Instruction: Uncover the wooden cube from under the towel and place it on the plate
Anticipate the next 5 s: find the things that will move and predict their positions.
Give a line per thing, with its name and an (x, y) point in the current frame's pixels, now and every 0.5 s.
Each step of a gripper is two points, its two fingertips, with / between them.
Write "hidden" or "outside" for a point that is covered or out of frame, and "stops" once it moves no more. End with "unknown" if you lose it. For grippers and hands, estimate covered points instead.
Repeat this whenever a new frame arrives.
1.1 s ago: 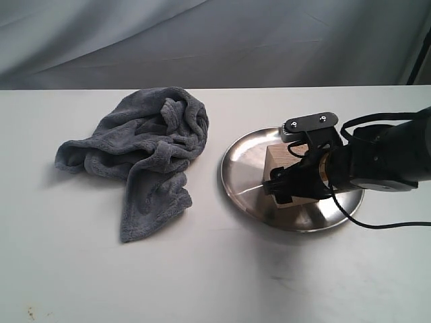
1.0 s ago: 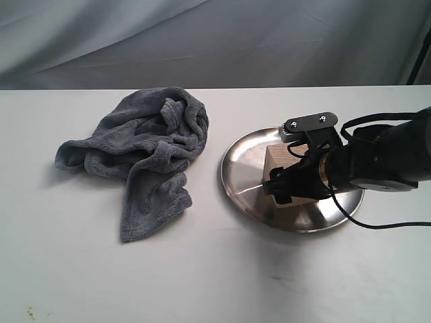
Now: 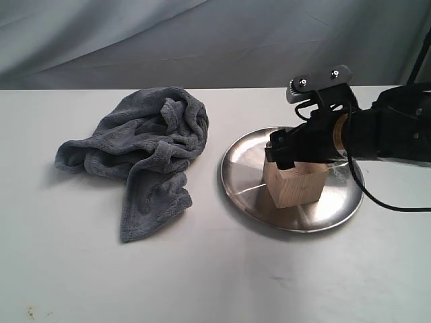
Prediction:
robot's right gripper: (270, 148)/(315, 133) (304, 82)/(329, 78) (372, 110)/(385, 105) outside outside outside outside outside outside outside outside

